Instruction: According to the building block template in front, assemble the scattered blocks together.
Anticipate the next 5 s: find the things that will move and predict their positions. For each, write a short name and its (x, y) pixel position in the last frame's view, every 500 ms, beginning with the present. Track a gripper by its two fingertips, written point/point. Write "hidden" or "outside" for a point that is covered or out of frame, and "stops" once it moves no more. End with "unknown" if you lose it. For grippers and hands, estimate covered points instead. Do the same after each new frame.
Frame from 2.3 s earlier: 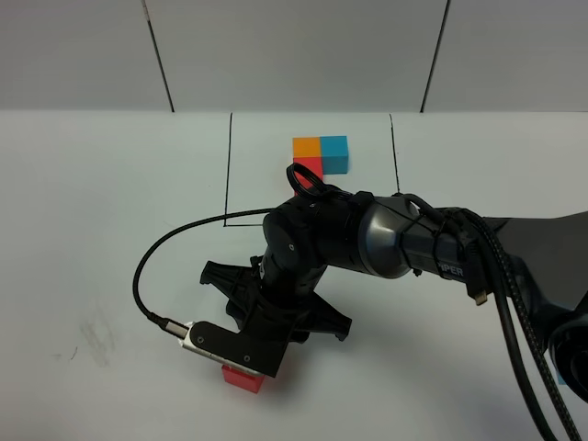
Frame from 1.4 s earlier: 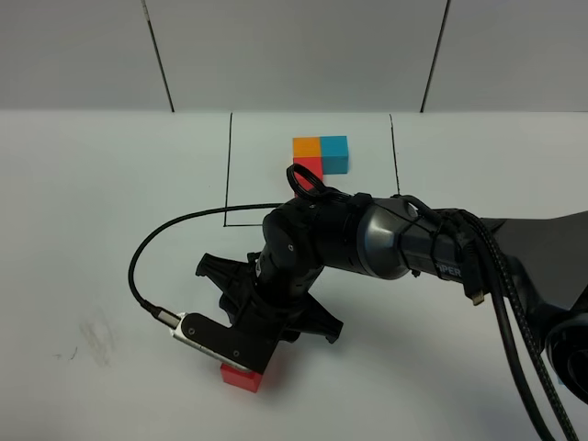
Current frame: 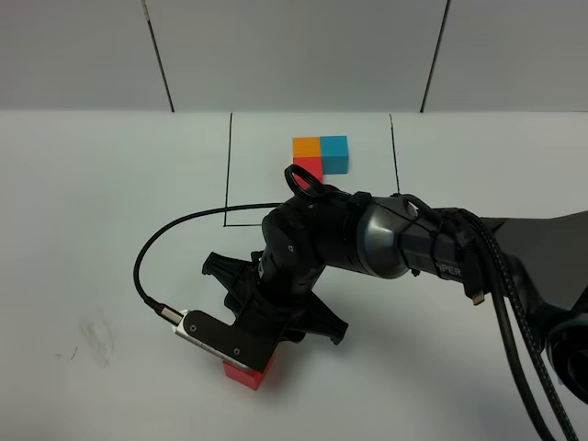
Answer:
black robot gripper: (278, 338)/(243, 321) (281, 337)/(241, 317) (284, 336)/(239, 313) (288, 334)/(239, 307) (297, 325)/(249, 297) (312, 308)/(264, 278) (320, 274)/(292, 231) (320, 248)/(339, 212) (336, 232)/(395, 218) (372, 231)/(435, 216) (414, 217)/(479, 203)

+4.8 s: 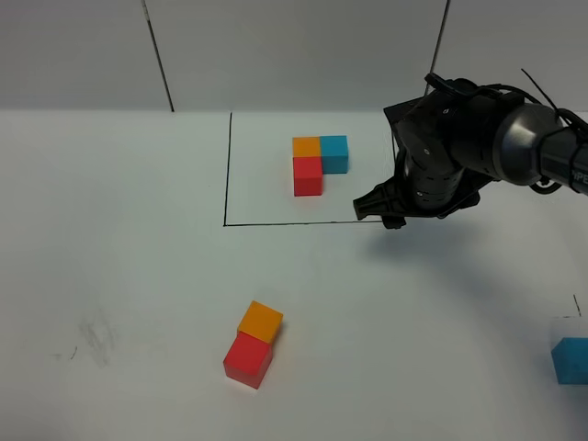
black robot gripper: (392, 227)/(457, 212) (461, 196)/(526, 184) (518, 196)/(575, 187) (576, 240)/(586, 236) (583, 322)/(586, 321) (563, 358)/(586, 358) (548, 351)/(586, 354) (544, 371)/(586, 374) (549, 373)/(586, 372) (554, 374)/(586, 369) (558, 363)/(586, 354)

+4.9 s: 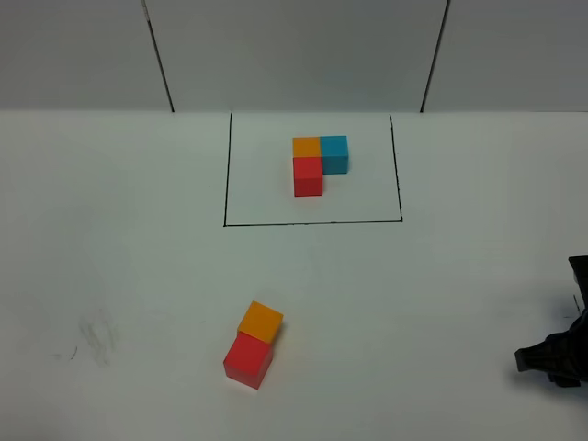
blue cube: hidden (576, 290) (565, 274) (527, 266) (475, 282) (433, 300) (397, 313) (360, 321) (344, 324) (328, 326) (313, 329)
black robot gripper: (558, 375)/(586, 367) (560, 325)/(586, 313) (554, 289)/(583, 268) (525, 286)/(549, 254) (477, 305)/(494, 267) (434, 324)/(451, 285) (398, 338)/(414, 298) (362, 345)/(375, 306) (344, 347)/(358, 308) (327, 348)/(342, 310) (310, 350)/(326, 311)

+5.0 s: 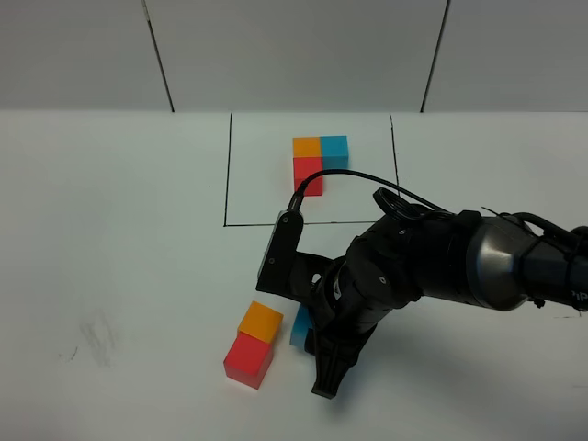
blue cube: (311, 329) (309, 336) (302, 337) (299, 336) (298, 336) (298, 338) (293, 335) stops
black robot gripper: (309, 350)/(324, 311) (305, 355)/(321, 317) (296, 354)/(314, 317) (292, 353)/(310, 317) (290, 353)/(309, 317) (289, 355)/(308, 319) (284, 352)/(303, 316) (280, 349)/(300, 313) stops

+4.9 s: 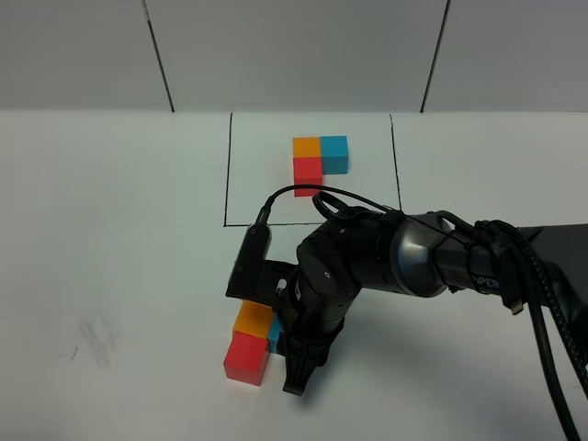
black robot gripper: (282, 352)/(297, 314) (282, 352)/(297, 314) (283, 356)/(298, 313) (282, 367)/(301, 307) (288, 367)/(307, 301) (296, 362)/(315, 296) (318, 333)/(339, 270) (372, 257)/(408, 208) (459, 207)/(516, 183) (554, 176)/(576, 167) (586, 166)/(586, 159)

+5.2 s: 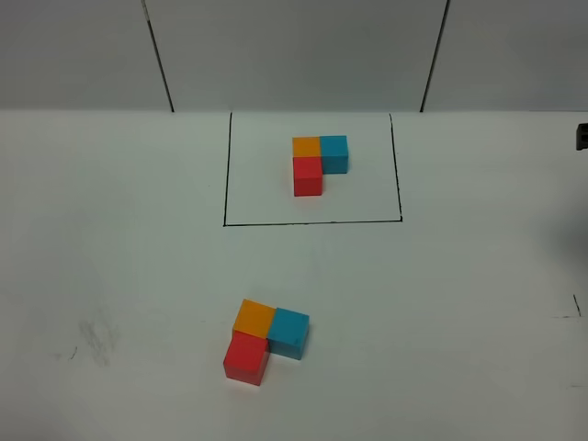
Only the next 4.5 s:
black robot gripper: (586, 166)/(586, 159) (586, 136)/(586, 129) (586, 105)/(586, 99) outside outside outside outside outside outside outside

